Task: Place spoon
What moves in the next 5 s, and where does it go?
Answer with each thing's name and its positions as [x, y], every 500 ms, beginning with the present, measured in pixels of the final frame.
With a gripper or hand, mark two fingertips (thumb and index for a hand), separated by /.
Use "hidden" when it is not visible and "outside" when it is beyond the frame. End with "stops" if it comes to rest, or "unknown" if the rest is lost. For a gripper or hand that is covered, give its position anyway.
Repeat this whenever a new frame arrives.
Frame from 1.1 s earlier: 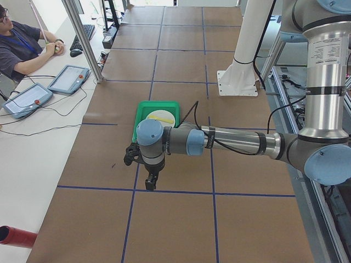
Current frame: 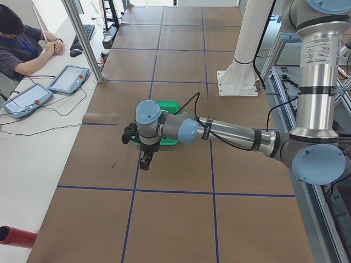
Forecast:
yellow plastic spoon: hidden hidden hidden [161, 119] [161, 119] [161, 119] [161, 119] [161, 119] [160, 118] [160, 117] [160, 112]
black robot gripper: [144, 170]/[145, 166] [148, 153]/[150, 149] [153, 135]/[154, 132] [156, 125]/[157, 122] [157, 125]/[158, 121] [158, 124]/[159, 121] [159, 123]/[160, 120] [160, 122]/[160, 120] [160, 121]/[160, 119] [160, 119]/[160, 117] [161, 114]/[161, 112]
human hand on the left: [54, 44]/[57, 44] [54, 43]/[57, 44] [54, 43]/[57, 44] [48, 40]/[51, 41] [33, 35]/[36, 33] [17, 29]/[22, 26] [9, 26]/[12, 22] [5, 24]/[7, 19] [2, 23]/[3, 18] stops

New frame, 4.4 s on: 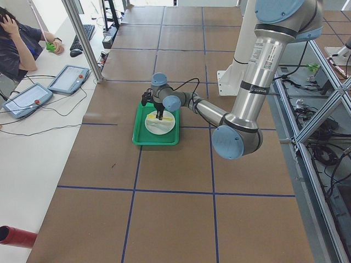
yellow plastic spoon: [160, 117] [160, 112] [161, 108] stops
black robot gripper: [160, 119]/[160, 118] [161, 114]/[161, 113] [162, 109]/[162, 108] [162, 109]/[162, 107] [162, 110]/[162, 108] [156, 115]/[156, 113] [149, 120]/[150, 117] [144, 128]/[146, 125] [150, 156]/[151, 152] [155, 184]/[156, 179] [159, 203]/[160, 198]

